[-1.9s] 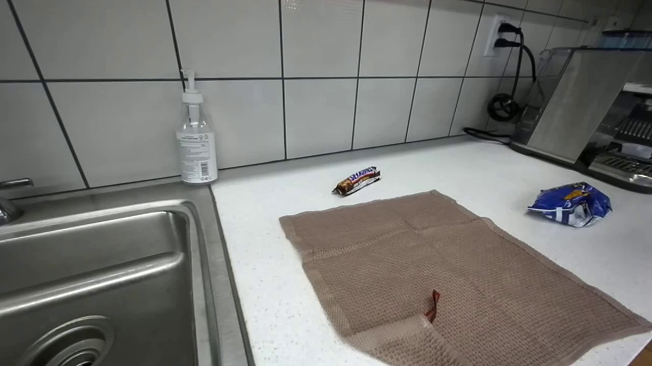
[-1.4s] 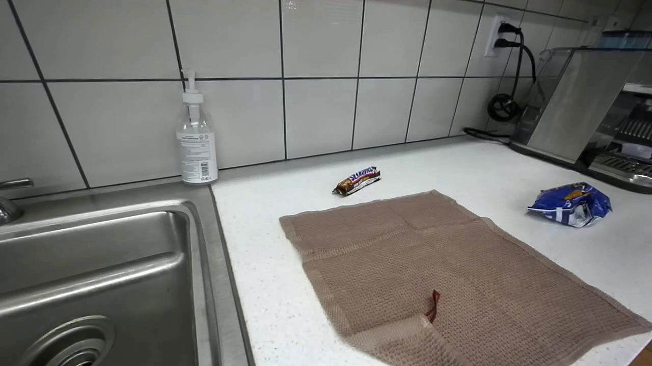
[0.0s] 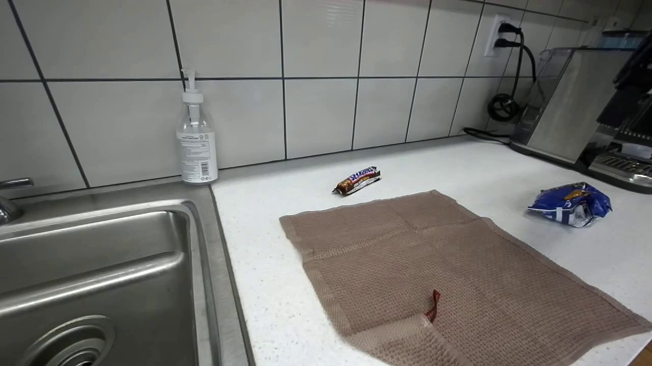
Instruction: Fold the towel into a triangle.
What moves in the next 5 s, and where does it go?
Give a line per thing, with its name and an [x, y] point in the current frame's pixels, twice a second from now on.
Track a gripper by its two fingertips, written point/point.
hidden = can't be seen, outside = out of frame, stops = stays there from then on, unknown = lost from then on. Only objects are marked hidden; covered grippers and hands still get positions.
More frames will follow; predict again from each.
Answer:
gripper: [605, 124]/[642, 134] [573, 130]/[615, 146] [555, 143]/[606, 168] [533, 178]/[585, 221] [493, 213]/[524, 270] [457, 242]/[472, 308] [437, 270]/[445, 342] [430, 288]/[433, 361] [431, 306]/outside [429, 315]/outside [424, 313]/outside

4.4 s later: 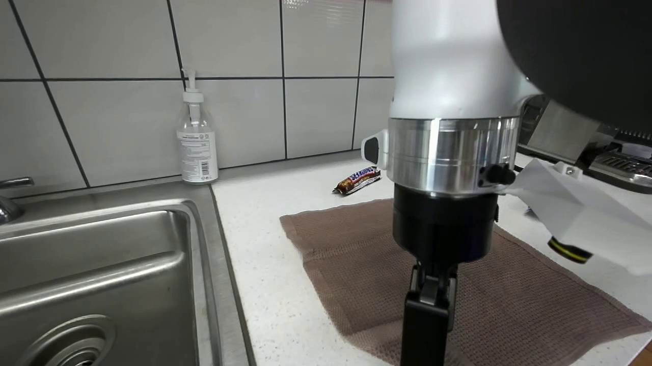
gripper: [430, 314]/outside [424, 313]/outside [418, 311]/outside [415, 312]/outside [411, 323]/outside [402, 341]/[399, 349] [402, 340]/[400, 346] [404, 335]/[402, 341] [406, 327]/[404, 333] [404, 311]/[402, 316] [404, 294]/[402, 299]

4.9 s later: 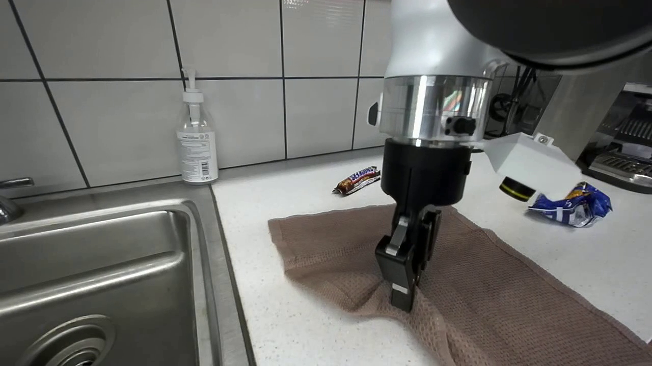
brown waffle-weave towel: [451, 283] [458, 278] [465, 274] [467, 272] [470, 270] [472, 267] [474, 262] [478, 257] [485, 254] stops
gripper: [403, 299]/[401, 304] [408, 281]/[406, 284] [418, 264]/[416, 267] [426, 252]/[425, 255] [434, 245]/[433, 248] [439, 233]/[438, 235] [445, 222]/[444, 224] [451, 213]/[451, 216] [463, 212]/[463, 214] stops

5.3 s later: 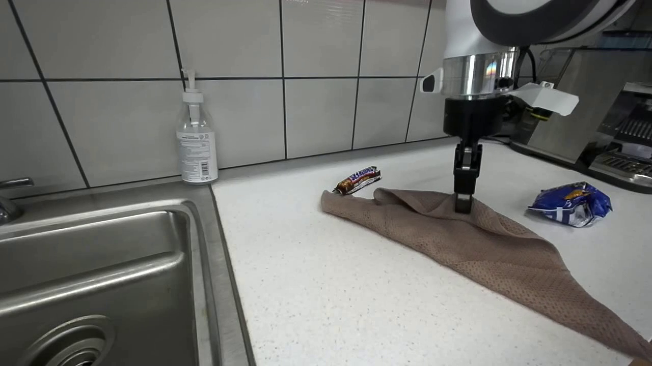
gripper: [462, 209]/[462, 211] [454, 208]/[454, 210] [451, 199]/[449, 211] [452, 187]/[446, 208] [450, 187]/[444, 207] [454, 182]/[446, 203] [474, 183]/[464, 204] [502, 189]/[491, 212] [536, 201]/[524, 226] [572, 214]/[560, 243] [597, 221]/[585, 251]

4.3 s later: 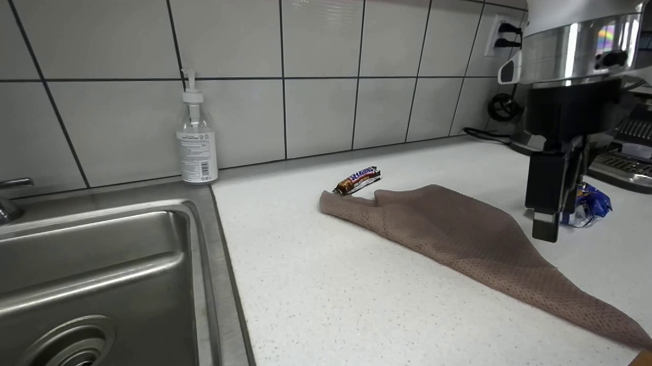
gripper: [560, 211]/[548, 238] [589, 218]/[579, 247] [610, 235]/[591, 261] [641, 265]/[606, 289] outside/[613, 311] outside/[618, 330] outside/[605, 323] outside/[597, 324] outside/[589, 327] outside/[587, 334] [629, 346]/[605, 345]

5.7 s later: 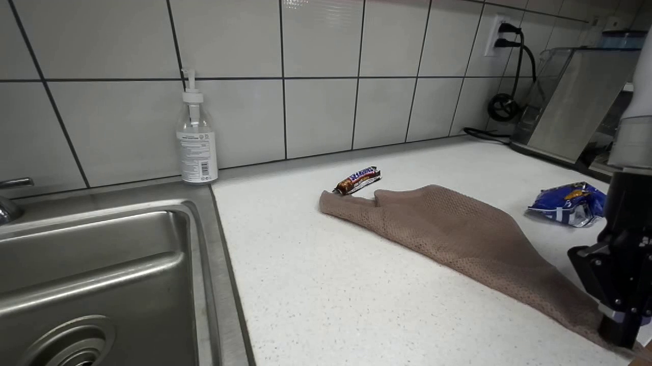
brown waffle-weave towel: [474, 248] [471, 245] [467, 240] [463, 237] [457, 233] [449, 228] [441, 224] [432, 220] [425, 216] [420, 214] [414, 213]
gripper: [615, 340]/[613, 340] [593, 312]/[592, 312] [577, 281]/[576, 280] [558, 255]/[556, 255] [535, 232]/[534, 232] [514, 215]/[513, 215] [493, 198]/[492, 198] [466, 188]/[465, 188] [437, 183]/[437, 183] [414, 181]/[413, 181] [391, 182]/[391, 182]

